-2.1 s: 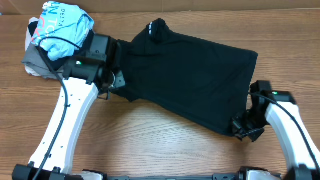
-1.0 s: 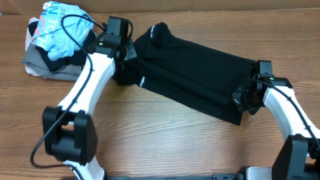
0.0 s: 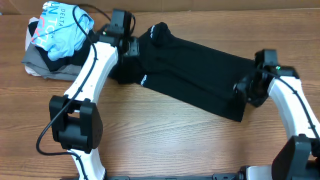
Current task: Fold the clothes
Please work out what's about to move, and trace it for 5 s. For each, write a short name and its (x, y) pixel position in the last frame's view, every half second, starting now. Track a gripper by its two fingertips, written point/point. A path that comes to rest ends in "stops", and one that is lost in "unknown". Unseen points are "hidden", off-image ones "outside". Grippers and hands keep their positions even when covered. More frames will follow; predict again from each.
robot's left gripper: (119, 50)/(134, 49) (140, 15)/(164, 19) (148, 42)/(167, 45) (153, 37)/(167, 39) (152, 37)/(168, 39) (157, 39)/(164, 40) (161, 29)/(161, 29) (152, 28)/(153, 28) (152, 29)/(152, 29) (151, 29)/(152, 29) (146, 26)/(146, 26)
robot's right gripper: (236, 91)/(248, 101) (244, 56)/(262, 69) (245, 57)/(262, 70) (242, 60)/(260, 72) (241, 60)/(259, 72) (242, 60)/(259, 72) (241, 60)/(259, 72) (245, 49)/(261, 58) (241, 55)/(252, 62) (242, 61)/(245, 62) (253, 55)/(253, 55)

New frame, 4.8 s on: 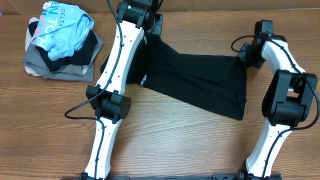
black t-shirt: (180, 75) (182, 73) (182, 73) (182, 73) (182, 73) (181, 74) (179, 75) (176, 78) (172, 79) stops
robot's left gripper: (150, 26)/(150, 26) (144, 29)/(145, 29) (147, 27)/(164, 28) (151, 36)/(165, 34) (158, 40)/(158, 40) (145, 33)/(145, 33) (131, 36)/(131, 36) (122, 44)/(122, 44) (119, 62)/(119, 62) (112, 68)/(124, 69) (106, 49)/(129, 50)
robot's right gripper: (245, 61)/(245, 61) (259, 57)/(259, 57) (258, 59)/(258, 59) (258, 59)/(258, 59) (258, 59)/(258, 59) (258, 60)/(258, 60) (256, 61)/(256, 62) (248, 68)/(249, 68) (238, 89)/(238, 89) (240, 96)/(243, 98) (238, 89)/(256, 100)

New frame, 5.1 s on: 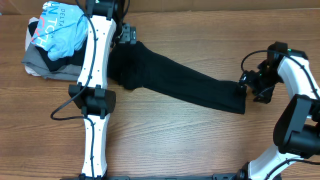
black t-shirt: (170, 79) (170, 79) (185, 83) (188, 82) (174, 79) (174, 79) (174, 79) (174, 79) (174, 78) (170, 76) (170, 76)
robot's left gripper: (107, 42)/(131, 42) (108, 27)/(133, 24) (106, 28)/(130, 24) (105, 28)/(130, 25) (105, 28)/(131, 24) (108, 35)/(133, 33) (123, 61)/(142, 63) (131, 66)/(140, 67) (136, 68)/(136, 68) (131, 50)/(131, 50) (134, 49)/(134, 49)
robot's right gripper: (236, 89)/(253, 100) (233, 99)/(242, 105) (256, 107)/(256, 108) (246, 90)/(247, 90) (190, 79)/(194, 80) (187, 73)/(205, 78) (197, 67)/(216, 73) (201, 67)/(217, 71) (206, 73)/(206, 73) (203, 86)/(204, 86) (206, 87)/(206, 87)

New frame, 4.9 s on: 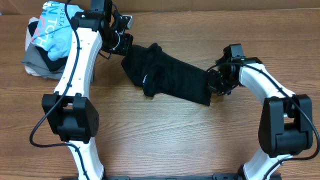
black t-shirt: (166, 75) (181, 79) (191, 82) (194, 83) (196, 83) (197, 84) (197, 84) (186, 79) (156, 64) (146, 58) (146, 58)
robot's left gripper: (131, 50)/(131, 50) (169, 44)/(170, 44) (216, 63)/(216, 63) (227, 69)/(228, 69) (225, 66)/(248, 77) (193, 48)/(217, 59) (189, 73)/(208, 86) (170, 71)/(185, 87) (133, 51)/(149, 66) (155, 39)/(176, 46) (152, 51)/(172, 55)
robot's right gripper: (206, 89)/(206, 89) (203, 89)/(203, 89) (211, 83)/(211, 83) (270, 47)/(270, 47) (277, 50)/(278, 52) (275, 57)/(281, 67) (275, 59)/(282, 68) (275, 61)/(282, 71) stops

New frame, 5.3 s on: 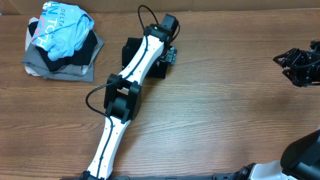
black t-shirt: (145, 58) (142, 54) (139, 50) hidden (19, 16) (41, 19) (50, 25) (53, 24) stops
robot's left gripper: (152, 56)/(169, 60) (158, 59)/(158, 59) (143, 34)/(144, 34) outside (7, 1)/(8, 1) (42, 10)/(43, 10) (64, 9)/(89, 19) outside outside stops
robot's right gripper: (274, 59)/(283, 71) (274, 59)/(283, 71) (274, 60)/(283, 72) (268, 62)/(277, 73) (253, 60)/(263, 71) (250, 60)/(261, 71) (251, 60)/(261, 71) (251, 61)/(265, 74) (275, 53)/(303, 65) (274, 83)/(309, 90) (236, 88)/(268, 77)

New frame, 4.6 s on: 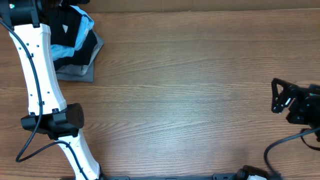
robot's left gripper: outside outside outside outside outside outside (64, 19)/(99, 24) (81, 74)/(111, 79) (86, 99)/(115, 104) (90, 104)/(117, 108) (90, 104)/(117, 108)
robot's right gripper: (271, 81)/(307, 84) (231, 92)/(262, 81) (225, 101)/(250, 97) (226, 103)/(250, 100) stops

